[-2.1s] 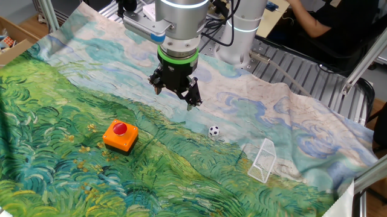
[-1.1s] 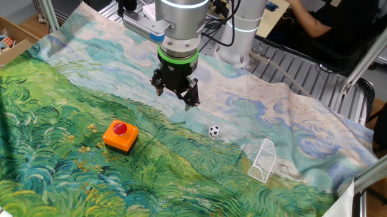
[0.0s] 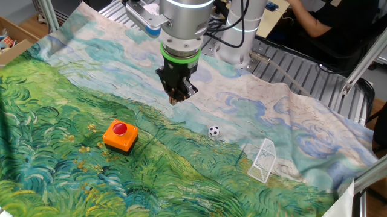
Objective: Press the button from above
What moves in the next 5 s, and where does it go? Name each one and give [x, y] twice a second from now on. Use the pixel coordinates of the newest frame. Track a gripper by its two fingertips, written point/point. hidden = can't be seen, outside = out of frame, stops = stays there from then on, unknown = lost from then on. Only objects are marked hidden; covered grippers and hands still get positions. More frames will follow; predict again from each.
gripper: [174, 102]/[174, 102] [171, 103]/[171, 103] [157, 104]/[157, 104] [147, 103]/[147, 103] [137, 102]/[137, 102] [130, 100]/[130, 100] [125, 103]/[125, 103] [119, 106]/[119, 106] [119, 109]/[119, 109] [120, 115]/[120, 115] [121, 119]/[121, 119]

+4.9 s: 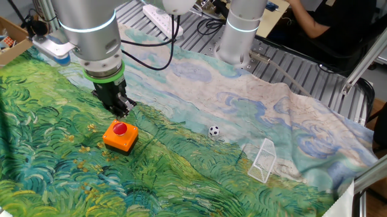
gripper: [121, 119]/[121, 119] [121, 124]/[121, 124] [117, 129]/[117, 129] [119, 125]/[119, 125] [113, 126]/[113, 126] [110, 120]/[110, 120] [112, 116]/[112, 116] [111, 116]/[111, 116] [110, 118]/[110, 118] [111, 117]/[111, 117] [110, 114]/[110, 114]

